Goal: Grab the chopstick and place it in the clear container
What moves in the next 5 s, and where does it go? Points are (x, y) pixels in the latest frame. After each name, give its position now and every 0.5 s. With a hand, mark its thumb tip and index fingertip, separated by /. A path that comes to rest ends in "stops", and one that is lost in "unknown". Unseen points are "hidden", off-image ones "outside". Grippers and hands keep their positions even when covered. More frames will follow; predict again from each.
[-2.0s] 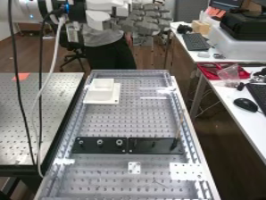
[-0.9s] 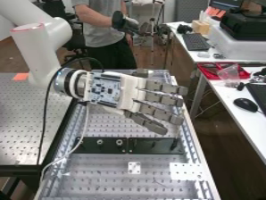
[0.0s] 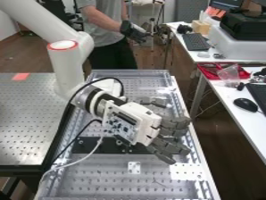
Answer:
white and grey robot hand: (166, 103)/(190, 120) (172, 104)/(191, 117) (173, 109)/(188, 119) (176, 109)/(189, 118) (178, 111)/(187, 118) (178, 112)/(186, 118) (178, 114)/(187, 118) (178, 115)/(187, 119) (178, 115)/(185, 118) (180, 114)/(185, 116) (182, 112)/(188, 115)
human hand in black glove on the left: (146, 32)/(148, 37) (147, 32)/(148, 39) (149, 33)/(149, 40) (150, 34)/(150, 41) (150, 35)/(150, 41) (150, 35)/(150, 41) (150, 35)/(150, 42) (150, 36)/(150, 42) (151, 36)/(151, 42) (152, 35)/(152, 40) (152, 33)/(153, 39)

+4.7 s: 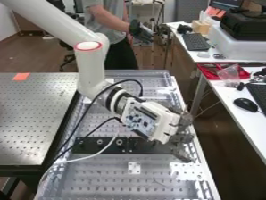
wooden chopstick: (182, 124) (181, 123) (181, 120) (184, 106) (187, 96) hidden hidden hidden hidden hidden hidden
white and grey robot hand: (182, 112)/(187, 115) (183, 112)/(188, 115) (182, 110)/(188, 113) (184, 97)/(190, 100) (184, 75)/(191, 78) (175, 46)/(182, 47) (163, 32)/(168, 32) (161, 36)/(167, 36) (160, 39)/(166, 40) (160, 48)/(165, 49) (160, 60)/(164, 61)
human hand in black glove on the left: (153, 34)/(153, 39) (151, 33)/(152, 39) (151, 31)/(151, 37) (150, 24)/(151, 30) (147, 15)/(148, 21) (141, 8)/(142, 14) (137, 7)/(138, 14) (138, 6)/(138, 14) (138, 6)/(138, 13) (139, 6)/(139, 14) (141, 7)/(140, 16)
bare human hand on the right: (128, 41)/(131, 45) (129, 41)/(131, 45) (129, 41)/(131, 45) (128, 40)/(131, 45) (127, 37)/(129, 42) (124, 33)/(127, 37) outside outside outside outside outside

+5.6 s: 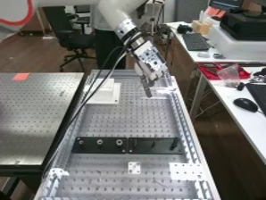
wooden chopstick: (151, 80) (153, 82) (154, 84) (155, 86) (155, 88) stops
white and grey robot hand: (159, 75)/(164, 77) (160, 75)/(165, 77) (160, 75)/(166, 77) (160, 76)/(167, 77) (163, 59)/(170, 57) (163, 42)/(174, 44) (161, 28)/(181, 37) (157, 22)/(179, 29) (152, 17)/(175, 21) (158, 21)/(180, 22) (164, 24)/(188, 25)
bare human hand on the right: outside outside outside outside outside outside outside outside (181, 40)/(190, 42) (185, 42)/(194, 43) (186, 42)/(195, 43)

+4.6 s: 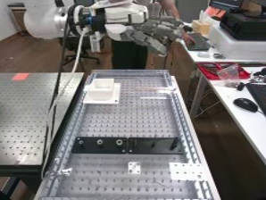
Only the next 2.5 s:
white and grey robot hand: (160, 23)/(183, 23) (165, 24)/(189, 25) (167, 23)/(190, 23) (168, 23)/(192, 23) stops
bare human hand on the right: (187, 43)/(195, 43) (186, 42)/(194, 44) (187, 42)/(195, 43) (187, 42)/(196, 42) (186, 41)/(195, 42) (179, 43)/(187, 45)

